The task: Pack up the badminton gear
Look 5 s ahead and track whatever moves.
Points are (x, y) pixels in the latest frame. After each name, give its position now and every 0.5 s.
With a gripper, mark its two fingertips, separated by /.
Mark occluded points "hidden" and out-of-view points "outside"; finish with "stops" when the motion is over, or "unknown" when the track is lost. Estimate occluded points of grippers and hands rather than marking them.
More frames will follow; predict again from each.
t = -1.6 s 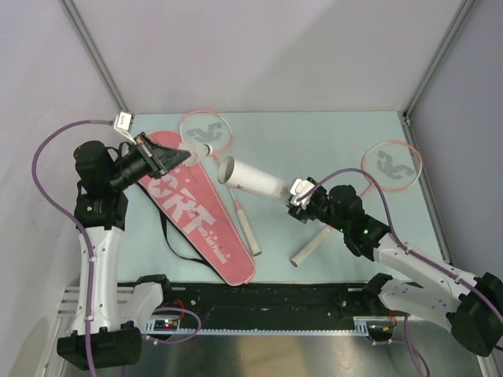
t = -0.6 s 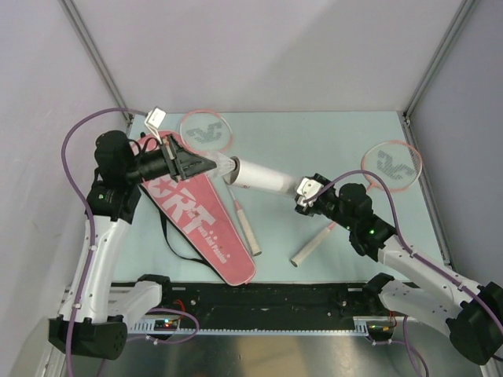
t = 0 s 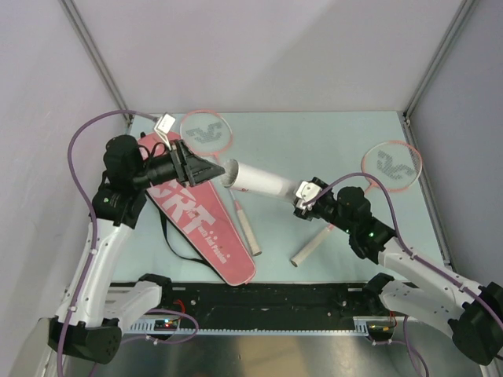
white shuttlecock: (229, 173) (227, 179) (224, 186) (222, 188) hidden hidden hidden hidden hidden hidden hidden
white shuttlecock tube: (262, 181) (259, 187) (257, 193) (256, 195) (253, 196) (250, 196) (260, 183) (284, 169) (267, 179) (258, 182) (259, 184)
robot's left gripper: (219, 168)/(224, 169) (207, 168)/(215, 173) (208, 174)/(216, 180) (211, 178)/(215, 182) (233, 187)/(234, 189) (232, 185)/(236, 188) (204, 167)/(218, 177) (214, 167)/(235, 184) (249, 163)/(261, 184) (264, 170)/(270, 186) (266, 172)/(271, 184)
robot's right gripper: (292, 199)/(302, 183) (287, 204)/(296, 187) (286, 208)/(295, 190) (285, 210)/(293, 192) (285, 212)/(293, 194) (282, 214)/(290, 197) (283, 209)/(293, 192) (275, 199)/(287, 188) (252, 210)/(259, 198) (245, 215)/(251, 202) (247, 216)/(257, 200)

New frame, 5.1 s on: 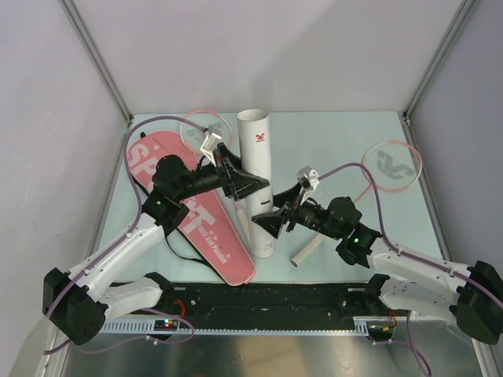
white shuttlecock tube: (258, 182) (236, 188) (227, 201) (226, 219) (223, 220) (222, 221) (222, 219) (221, 210) (218, 206) stops
clear plastic tube lid: (316, 192) (316, 192) (316, 192) (316, 192) (316, 192) (316, 185) (314, 171) (304, 170) (291, 185) (280, 196) (276, 195)
robot's left gripper: (263, 169)/(269, 181) (241, 169)/(250, 178) (228, 198)/(239, 211) (229, 207)/(240, 220) (225, 208)/(236, 222) (224, 209)/(235, 222) (226, 208)/(237, 222) (226, 194)/(235, 213) stops
robot's right gripper: (253, 217)/(265, 199) (281, 205)/(298, 201) (327, 198)/(339, 204) (329, 189)/(337, 193) (325, 191)/(332, 195) (330, 193)/(330, 193) (324, 172)/(324, 172) (314, 160)/(314, 160) (291, 179)/(291, 179) (284, 190)/(284, 190) (280, 189)/(280, 189)

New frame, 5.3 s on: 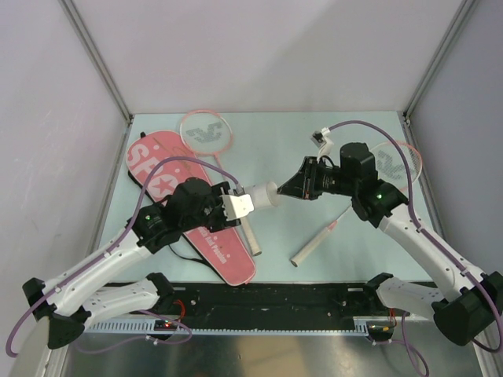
white shuttlecock tube: (217, 208) (219, 209) (221, 214) (220, 214) (242, 189) (269, 155) (276, 145) (274, 146) (286, 153) (306, 153) (312, 151)
clear plastic tube lid: (273, 194) (274, 195) (268, 196) (264, 184) (267, 145) (269, 92) (263, 86) (256, 94) (269, 109) (287, 111) (293, 110)
robot's left gripper: (226, 195)/(232, 215) (227, 196)/(233, 217) (225, 203)/(231, 222) (223, 205)/(231, 224) (238, 181)/(252, 197) (263, 145)/(281, 150) (267, 133)/(283, 130) (266, 136)/(279, 128) (258, 155)/(276, 144) (233, 155)/(255, 145) (189, 177)/(214, 168)
robot's right gripper: (278, 190)/(279, 190) (275, 189)/(282, 188) (266, 193)/(274, 192) (254, 180)/(262, 183) (300, 159)/(314, 167) (315, 189)/(332, 193) (318, 198)/(338, 202) (318, 199)/(339, 203) (318, 199)/(338, 205) (312, 206)/(331, 211) (301, 216)/(318, 219)

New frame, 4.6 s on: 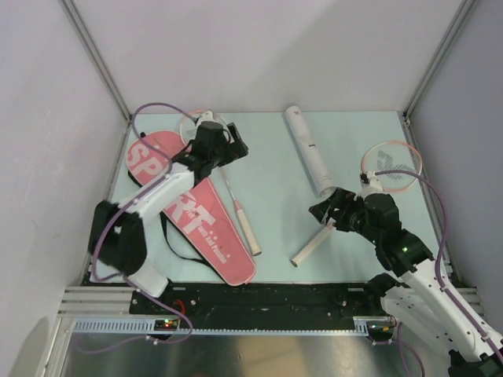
pink badminton racket: (224, 176) (224, 176) (224, 176) (224, 176) (222, 177) (220, 178) (216, 185) (216, 187) (219, 186) (230, 175) (233, 161)
robot's left gripper: (224, 158)/(247, 148) (178, 185)/(203, 175) (163, 220)/(184, 203) (166, 230)/(184, 211) (171, 218)/(189, 202) (196, 199)/(209, 185) (214, 196)/(225, 186) (219, 203)/(229, 194) (229, 199)/(229, 199) (234, 197)/(234, 197) (240, 187)/(240, 187)
robot's right gripper: (310, 209)/(329, 213) (293, 220)/(310, 222) (258, 235)/(273, 233) (237, 223)/(253, 218) (242, 224)/(245, 222) (239, 222)/(244, 220) (238, 231)/(244, 229) (237, 232)/(243, 230) (240, 238)/(246, 236) (241, 235)/(257, 229) (229, 235)/(237, 231)

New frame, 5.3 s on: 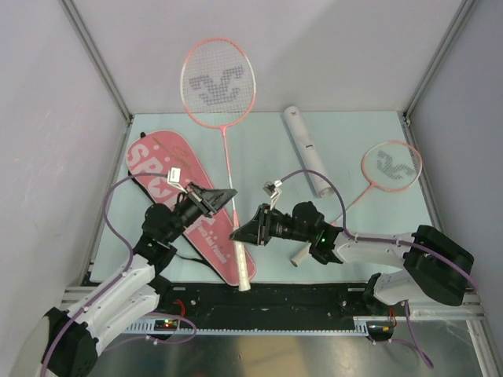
pink badminton racket: (227, 159) (252, 148) (289, 139) (301, 143) (304, 144) (305, 145) (311, 146) (318, 148) (320, 152) (314, 155) (313, 158)
pink racket bag: (189, 204) (189, 204) (189, 204) (189, 204) (187, 203) (182, 197) (185, 186) (198, 186) (204, 196) stops
robot's left gripper: (235, 190)/(235, 190) (228, 191)/(233, 189) (178, 205)/(189, 191) (169, 230)/(180, 215) (174, 232)/(183, 220) (173, 217)/(173, 217) (180, 173)/(180, 173) (219, 190)/(223, 191) (214, 196)/(225, 198) (211, 209)/(222, 212) (221, 208)/(221, 208)
robot's right gripper: (230, 236)/(232, 234) (243, 231)/(245, 230) (272, 217)/(275, 217) (282, 221)/(285, 220) (284, 222)/(287, 221) (287, 222)/(290, 221) (290, 223)/(293, 223) (298, 224)/(301, 224) (299, 228)/(303, 228) (296, 232)/(299, 232) (297, 234)/(300, 234)

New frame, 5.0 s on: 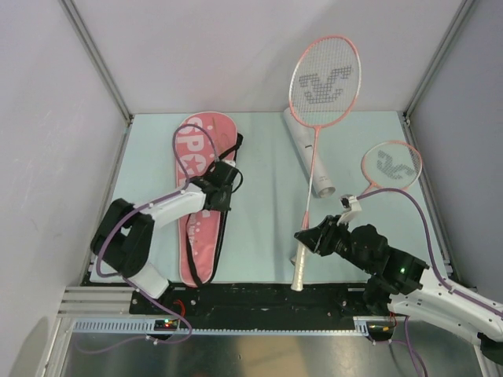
pink badminton racket: (314, 159) (304, 165) (286, 207) (288, 218) (291, 216) (291, 214) (281, 233) (266, 241) (264, 242) (262, 241) (249, 244)
pink racket bag: (206, 196) (207, 197) (211, 198) (212, 198) (212, 198) (212, 198) (216, 198) (207, 200) (206, 200) (207, 200) (215, 201)
robot's left gripper: (222, 206)/(222, 206) (222, 206)/(222, 206) (227, 199)/(227, 199) (227, 200)/(235, 200) (229, 216)/(240, 216) (232, 211)/(232, 211) (234, 201)/(234, 201) (227, 207)/(235, 207) (222, 219)/(233, 220) (227, 214)/(227, 214) (233, 213)/(233, 213)
robot's right gripper: (296, 234)/(300, 234) (293, 239)/(296, 238) (289, 268)/(292, 267) (292, 276)/(296, 276) (294, 272)/(298, 272) (293, 273)/(297, 273) (283, 285)/(286, 286) (271, 294)/(273, 294) (270, 293)/(273, 293) (269, 294)/(271, 294) (262, 292)/(264, 292)

